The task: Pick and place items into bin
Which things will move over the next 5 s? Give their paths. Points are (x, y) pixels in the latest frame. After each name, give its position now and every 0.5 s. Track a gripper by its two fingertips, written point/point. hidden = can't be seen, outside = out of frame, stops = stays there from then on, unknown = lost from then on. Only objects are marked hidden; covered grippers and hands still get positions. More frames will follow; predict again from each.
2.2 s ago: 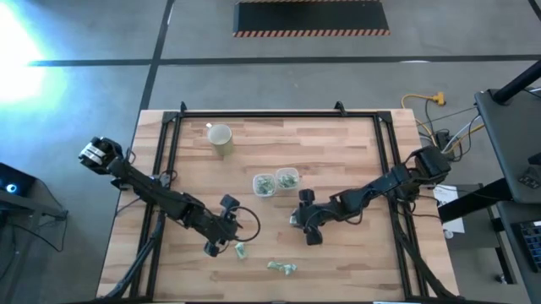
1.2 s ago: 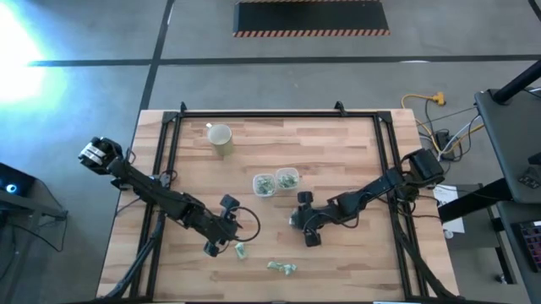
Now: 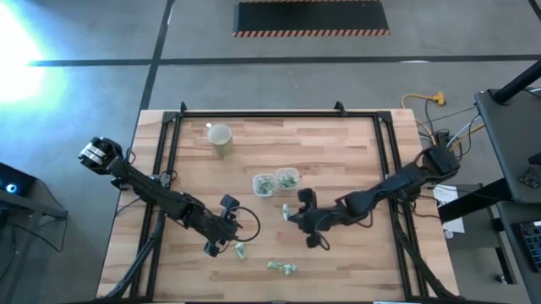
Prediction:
green wrapped candy: (287, 212) (288, 204) (290, 196) (291, 188) (291, 180) stops
robot's left gripper: (242, 228)/(238, 235) (242, 228)/(239, 235) (242, 227)/(239, 235) (242, 227)/(239, 234) (242, 227)/(239, 234) (242, 227)/(239, 234) (242, 227)/(239, 234) (242, 236)/(238, 244) (243, 246)/(239, 252) (243, 247)/(240, 251) (251, 228)/(251, 229)
robot's right gripper: (288, 218)/(288, 218) (289, 216)/(289, 216) (290, 213)/(290, 213) (290, 186)/(290, 186) (289, 176)/(289, 176) (288, 181)/(288, 181) (287, 186)/(287, 183) (289, 199)/(289, 192) (298, 219)/(297, 212) stops

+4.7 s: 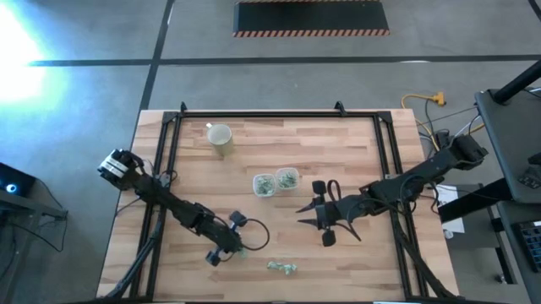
green wrapped candy: (242, 251) hidden hidden (263, 187) stops
robot's left gripper: (242, 248)/(241, 249) (253, 204)/(253, 205) (261, 185)/(261, 187) (261, 185)/(261, 186) (262, 181)/(262, 184) (260, 177)/(262, 187) (253, 206)/(251, 217) (249, 212)/(247, 223) stops
robot's right gripper: (298, 220)/(297, 213) (298, 218)/(297, 212) (298, 218)/(297, 212) (298, 218)/(297, 213) (298, 218)/(298, 213) (301, 225)/(300, 221) (302, 257)/(300, 253) (296, 272)/(293, 266) (295, 271)/(291, 261) (295, 274)/(291, 264) (295, 268)/(293, 264)

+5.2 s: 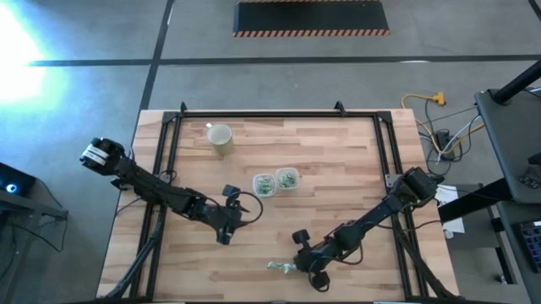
green wrapped candy: (289, 268) (294, 234) (290, 191) (289, 177) stops
green wrapped candy: (276, 266) (276, 266) (276, 266) (276, 266) (276, 266) (276, 266) (276, 266) (276, 266) (275, 265) (274, 264) (267, 237)
robot's left gripper: (249, 212)/(247, 223) (249, 212)/(247, 223) (249, 212)/(247, 223) (249, 212)/(247, 223) (249, 212)/(247, 223) (252, 221)/(248, 231) (264, 247)/(258, 256) (275, 257)/(269, 266) (277, 259)/(271, 267) (273, 263)/(273, 263) (273, 251)/(273, 251)
robot's right gripper: (295, 265)/(295, 265) (300, 234)/(300, 234) (295, 184)/(295, 184) (296, 177)/(296, 177) (296, 179)/(297, 178) (299, 179)/(301, 173) (302, 193)/(303, 188) (303, 197)/(304, 193) stops

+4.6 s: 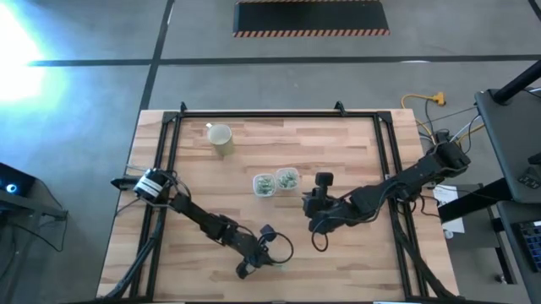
green wrapped candy: (274, 264) (265, 230) (262, 203) (263, 185) stops
robot's left gripper: (273, 263)/(273, 263) (272, 242)/(272, 242) (258, 191)/(258, 191) (260, 183)/(260, 183) (259, 181)/(260, 184) (260, 176)/(262, 185) (246, 151)/(251, 162) (216, 131)/(221, 144) (212, 139)/(216, 150) (206, 149)/(210, 159) (207, 155)/(210, 166)
robot's right gripper: (304, 197)/(304, 193) (304, 197)/(304, 193) (304, 197)/(304, 193) (304, 197)/(305, 194) (304, 197)/(305, 194) (300, 198)/(301, 195) (298, 187)/(298, 184) (322, 159)/(322, 155) (329, 158)/(329, 154) (332, 167)/(332, 164) (340, 178)/(339, 175)

